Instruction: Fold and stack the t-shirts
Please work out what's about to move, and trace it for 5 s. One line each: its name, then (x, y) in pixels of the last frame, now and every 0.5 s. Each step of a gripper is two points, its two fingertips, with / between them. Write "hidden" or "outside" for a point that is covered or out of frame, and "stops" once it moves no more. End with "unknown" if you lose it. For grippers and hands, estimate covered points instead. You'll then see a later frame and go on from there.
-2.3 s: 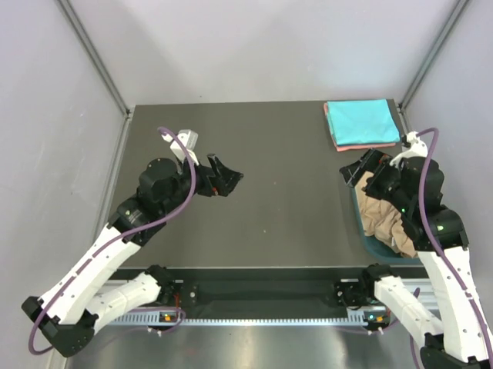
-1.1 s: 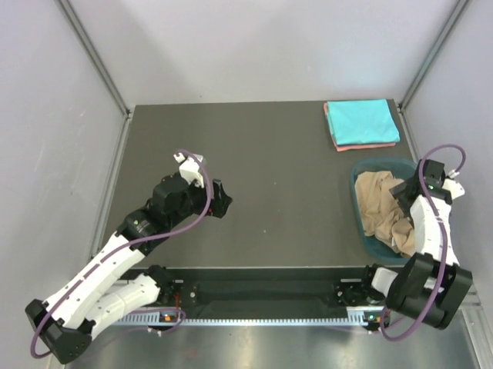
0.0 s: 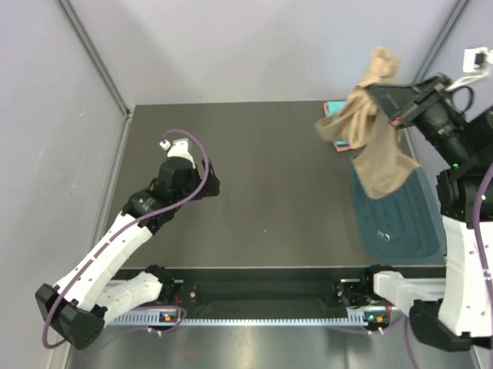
tan t-shirt: (372, 131) (263, 183) (256, 206) (254, 211) (254, 211) (251, 200) (265, 200) (259, 198) (252, 197) (240, 195) (233, 194)
robot's left gripper: (191, 186)/(217, 181) (175, 188)/(199, 180) (208, 210)/(225, 206) (231, 220)/(250, 221) (244, 225)/(244, 225) (231, 204)/(231, 204) (193, 167)/(193, 167) (173, 173)/(173, 173) (179, 186)/(179, 186) (167, 175)/(167, 175) (154, 175)/(154, 175)
robot's right gripper: (367, 83)/(368, 83) (260, 155)/(268, 156) (287, 190)/(300, 191) (294, 220)/(305, 224) (284, 224)/(293, 230) (295, 210)/(295, 210) (340, 147)/(340, 147) (308, 140)/(308, 140) (275, 147)/(284, 148) (307, 152)/(320, 155) (300, 170)/(313, 177)

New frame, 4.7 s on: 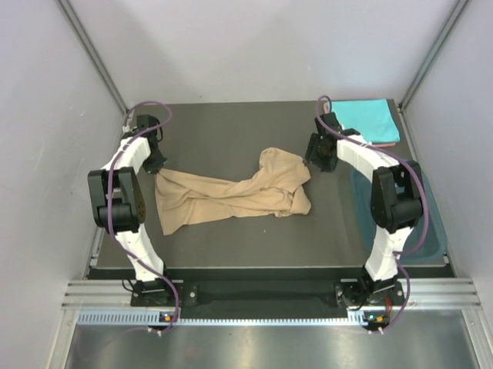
tan t-shirt: (233, 194) (233, 194) (236, 192) (233, 192) (226, 191) (221, 191) (221, 191) (221, 191) (223, 191) (236, 191) (245, 190)
robot's left gripper: (156, 173)/(156, 173) (156, 176)/(156, 176) (166, 176)/(166, 176) (156, 169)/(156, 169) (143, 173)/(143, 173) (137, 174)/(137, 174) (141, 178)/(141, 178) (143, 180)/(143, 180) (146, 180)/(146, 180) (164, 177)/(164, 177) (174, 147)/(179, 144)
robot's right gripper: (306, 165)/(320, 170) (301, 170)/(305, 173) (308, 168)/(309, 168) (320, 161)/(329, 164) (314, 168)/(318, 170) (311, 183)/(316, 187) (306, 180)/(311, 184) (308, 181)/(311, 184) (306, 181)/(309, 184) (328, 169)/(328, 169) (360, 171)/(360, 171)

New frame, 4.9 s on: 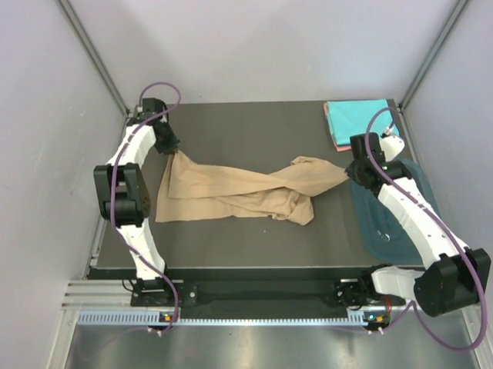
tan t-shirt: (245, 191) (246, 190) (246, 190) (246, 190) (246, 190) (246, 190) (250, 181) (255, 168) (266, 182) (254, 194) (262, 131)
robot's left gripper: (176, 153)/(176, 153) (165, 184)/(173, 179) (170, 192)/(174, 185) (173, 195)/(176, 188) (175, 193)/(178, 187) (176, 192)/(178, 189) (173, 182)/(173, 182) (144, 117)/(144, 117) (92, 106)/(92, 106) (136, 92)/(136, 92) (157, 52)/(157, 52)
robot's right gripper: (357, 172)/(357, 172) (355, 175)/(355, 175) (352, 179)/(352, 179) (349, 179)/(349, 179) (348, 179)/(348, 179) (348, 179)/(348, 179) (351, 171)/(351, 171) (392, 112)/(392, 112) (469, 151)/(469, 151) (394, 94)/(394, 94) (353, 34)/(353, 34)

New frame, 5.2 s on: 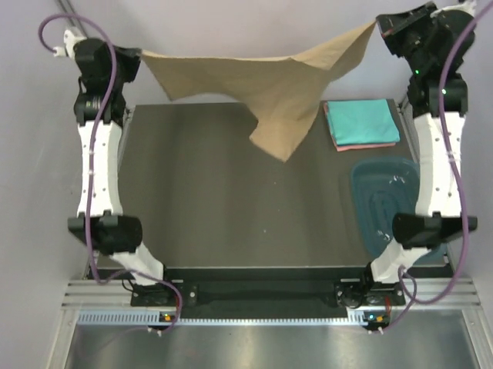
tan t-shirt: (271, 88) (259, 133) (250, 158) (244, 171) (241, 177) stops
robot's left gripper: (138, 51)/(138, 51) (148, 139)/(148, 139) (141, 199)/(141, 199) (137, 212)/(137, 212) (128, 221)/(128, 221) (134, 224)/(134, 224) (146, 238)/(146, 238) (142, 235)/(142, 235) (139, 225)/(139, 225) (143, 227)/(143, 227) (145, 228)/(145, 228)
robot's right gripper: (380, 16)/(380, 16) (365, 134)/(365, 134) (346, 210)/(346, 210) (341, 210)/(341, 210) (320, 216)/(320, 216) (344, 224)/(344, 224) (350, 218)/(350, 218) (326, 190)/(327, 189) (320, 166)/(326, 166) (330, 195)/(332, 196) (324, 205)/(328, 206)

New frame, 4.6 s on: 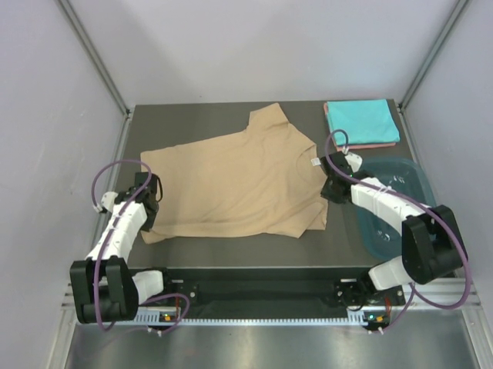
tan t-shirt: (239, 181) (239, 181) (239, 181) (239, 181) (238, 179) (236, 176) (235, 173) (233, 172) stops
robot's right gripper: (328, 196)/(330, 197) (323, 204)/(327, 205) (322, 203)/(325, 205) (324, 205)/(324, 205) (331, 197)/(331, 197) (327, 170)/(327, 170) (319, 153)/(319, 153) (303, 142)/(303, 142) (288, 137)/(288, 137) (285, 131)/(285, 131) (296, 130)/(296, 130)

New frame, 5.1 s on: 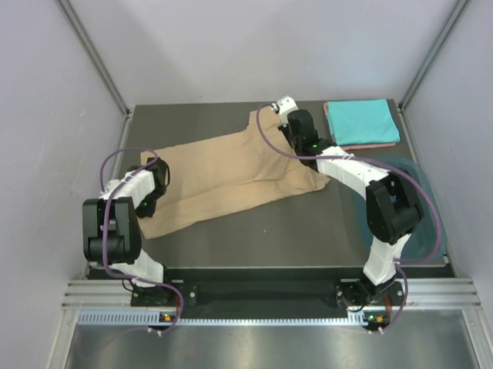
robot's left gripper: (140, 217)/(140, 217) (140, 213)/(140, 213) (139, 212)/(140, 208) (138, 204)/(142, 191) (153, 214)/(159, 202) (153, 225)/(160, 212) (151, 225)/(156, 212) stops
robot's right gripper: (296, 130)/(296, 130) (305, 133)/(305, 133) (300, 133)/(300, 133) (289, 129)/(289, 129) (282, 132)/(282, 132) (277, 130)/(287, 128) (284, 158)/(295, 162) (282, 169)/(291, 175) (274, 168)/(282, 175) (272, 170)/(279, 177) (273, 172)/(273, 172)

